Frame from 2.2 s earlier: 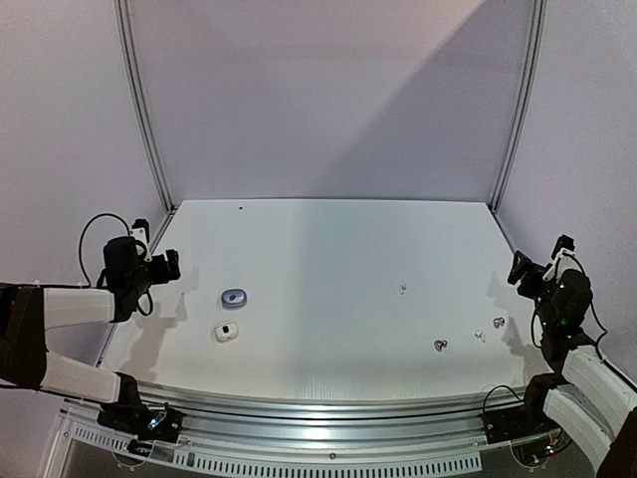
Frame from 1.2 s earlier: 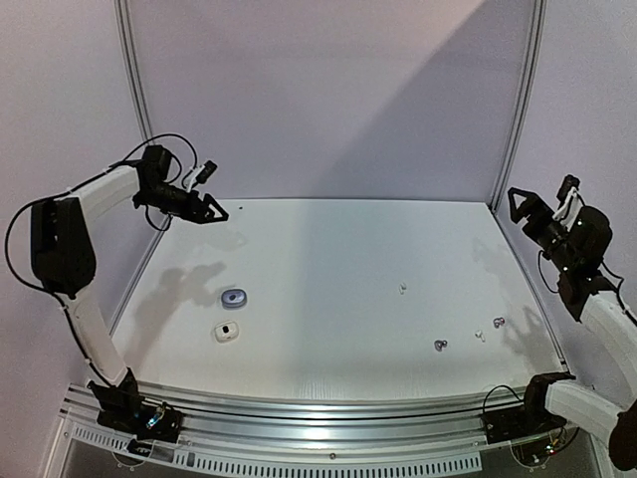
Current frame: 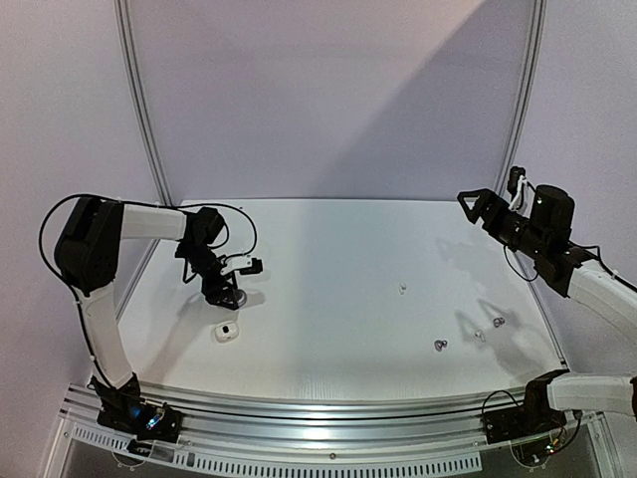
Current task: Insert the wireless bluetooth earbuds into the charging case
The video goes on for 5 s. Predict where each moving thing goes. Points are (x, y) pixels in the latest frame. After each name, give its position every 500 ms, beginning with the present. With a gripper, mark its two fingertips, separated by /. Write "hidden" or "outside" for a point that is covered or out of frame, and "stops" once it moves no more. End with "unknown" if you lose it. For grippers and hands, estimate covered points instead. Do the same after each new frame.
purple charging case: (235, 298) (237, 284) (248, 211) (260, 196) (261, 193) (261, 194) (264, 191) (280, 158) (277, 148) (272, 152) (270, 151)
robot's left gripper: (236, 289)/(236, 309) (238, 282)/(238, 296) (254, 186)/(254, 211) (264, 182)/(265, 208) (264, 180)/(266, 206) (264, 182)/(266, 208) (260, 176)/(266, 224) (248, 172)/(241, 203) (261, 163)/(254, 185) (269, 160)/(265, 172) (270, 158)/(266, 169)
robot's right gripper: (460, 195)/(482, 212) (459, 196)/(481, 213) (358, 160)/(381, 168) (277, 167)/(299, 168) (261, 186)/(278, 186) (261, 192)/(267, 192) (266, 201)/(272, 199) (287, 147)/(291, 144) (282, 148)/(285, 144) (276, 154)/(279, 149) (275, 152)/(278, 147)

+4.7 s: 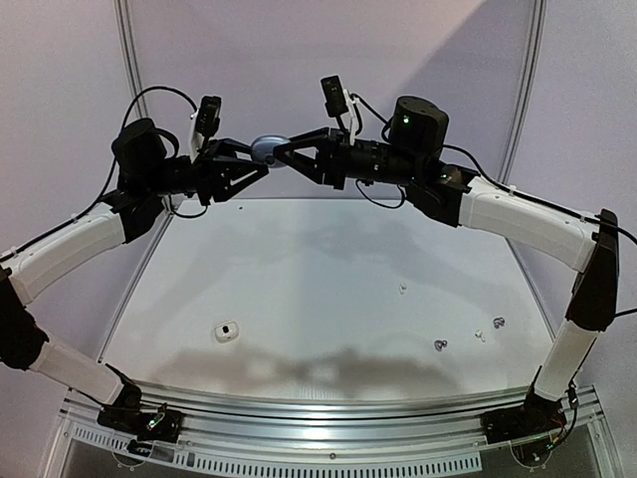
purple charging case: (271, 151) (270, 151) (269, 153) (269, 157) (272, 167) (274, 176) (273, 177) (273, 184) (273, 191) (273, 195) (276, 196)
robot's left gripper: (270, 158)/(267, 170) (270, 157)/(266, 168) (271, 158)/(266, 169) (270, 160)/(267, 167) (273, 170)/(270, 181) (274, 182)/(271, 193) (273, 183)/(270, 195) (272, 187)/(269, 198) (272, 201)/(270, 211) stops
robot's right gripper: (275, 152)/(278, 148) (275, 152)/(278, 147) (274, 153)/(277, 148) (274, 155)/(277, 149) (273, 172)/(292, 149) (273, 170)/(296, 147) (275, 168)/(297, 147) (274, 163)/(291, 144) (421, 171)/(456, 177) (509, 275)/(530, 275) (502, 297)/(516, 296)

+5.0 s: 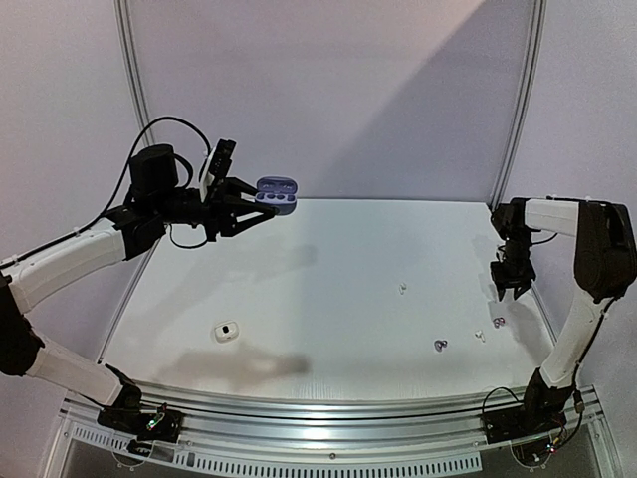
purple charging case: (276, 196) (276, 195) (276, 195) (276, 195) (276, 195) (276, 195) (275, 193) (275, 188) (275, 181) stops
shiny purple earbud: (499, 322) (499, 322) (494, 326) (494, 326) (495, 326) (494, 326) (488, 323) (466, 310) (450, 304) (444, 303) (444, 303)
robot's left gripper: (274, 203)/(272, 213) (274, 202)/(272, 212) (274, 201)/(272, 212) (274, 201)/(272, 212) (274, 201)/(272, 211) (273, 201)/(272, 211) (272, 200)/(271, 210) (272, 200)/(271, 210) (273, 182)/(275, 192) (273, 186)/(275, 196) (272, 188)/(274, 197)
robot's right gripper: (501, 298)/(515, 297) (499, 313)/(511, 312) (497, 318)/(506, 317) (496, 316)/(504, 317) (496, 320)/(504, 321) (494, 323)/(502, 324) (497, 324)/(499, 324) (497, 293)/(499, 293) (445, 158)/(446, 158) (444, 241)/(466, 240) (438, 283)/(452, 283)

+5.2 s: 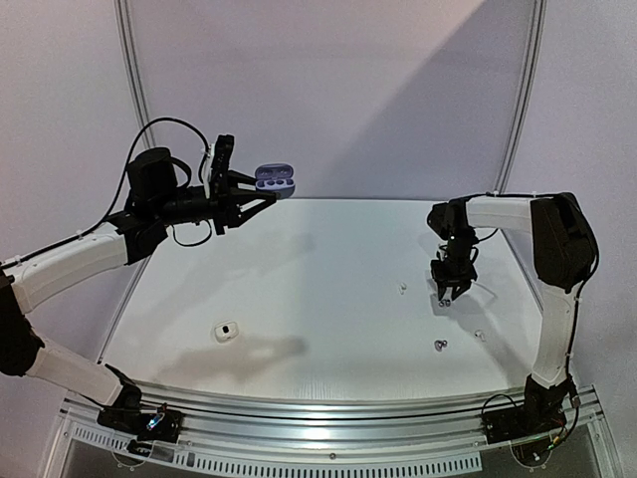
purple charging case: (275, 182) (275, 182) (275, 183) (275, 184) (275, 184) (274, 181) (276, 165) (276, 154) stops
shiny purple earbud: (444, 303) (445, 303) (445, 303) (445, 303) (442, 296) (438, 249) (357, 166) (298, 123) (282, 136) (283, 143) (283, 146)
robot's left gripper: (272, 188)/(274, 198) (272, 189)/(274, 198) (273, 190)/(275, 200) (273, 190)/(275, 200) (273, 190)/(275, 200) (272, 187)/(274, 197) (272, 166)/(277, 176) (274, 160)/(279, 169) stops
robot's right gripper: (441, 297)/(454, 297) (443, 297)/(453, 297) (447, 298)/(455, 298) (445, 302)/(452, 303) (445, 303)/(448, 304) (439, 245)/(442, 244) (364, 122)/(368, 121) (295, 123)/(300, 121) (282, 136)/(286, 134) (283, 143)/(287, 140) (286, 141)/(290, 138)

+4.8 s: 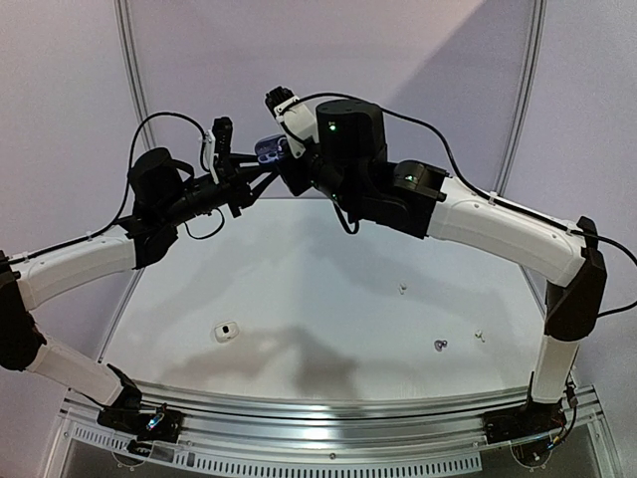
purple charging case: (276, 152) (276, 152) (276, 153) (276, 154) (277, 157) (277, 158) (277, 155) (279, 158) (283, 166) stops
shiny purple earbud: (284, 146) (283, 146) (282, 148) (283, 150) (285, 152) (286, 153) (286, 153) (289, 156) (293, 163) (293, 166) (294, 169)
robot's left gripper: (273, 160)/(279, 168) (273, 160)/(279, 167) (274, 160)/(279, 167) (273, 161)/(279, 168) (274, 164)/(280, 171) (274, 166)/(281, 172) (274, 163)/(280, 170) (276, 164)/(282, 173) (282, 173)/(285, 183) stops
robot's right gripper: (285, 144)/(290, 141) (288, 140)/(292, 137) (284, 144)/(288, 141) (285, 147)/(292, 142) (286, 149)/(295, 144) (285, 153)/(298, 144) (287, 153)/(305, 141) (295, 144)/(311, 135) (297, 148)/(304, 144) (295, 160)/(304, 154) (297, 166)/(306, 160)

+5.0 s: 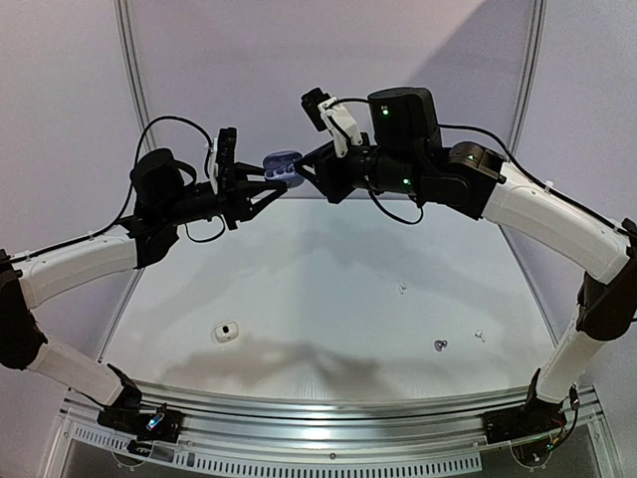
robot's right gripper: (297, 166)/(306, 160) (307, 141)/(321, 133) (423, 181)/(442, 185) (429, 310)/(445, 309) (437, 334)/(451, 333) (439, 333)/(449, 333) (443, 340)/(452, 339) (440, 343)/(448, 343) (439, 345)/(446, 346) (439, 344)/(446, 344) (438, 349)/(445, 349)

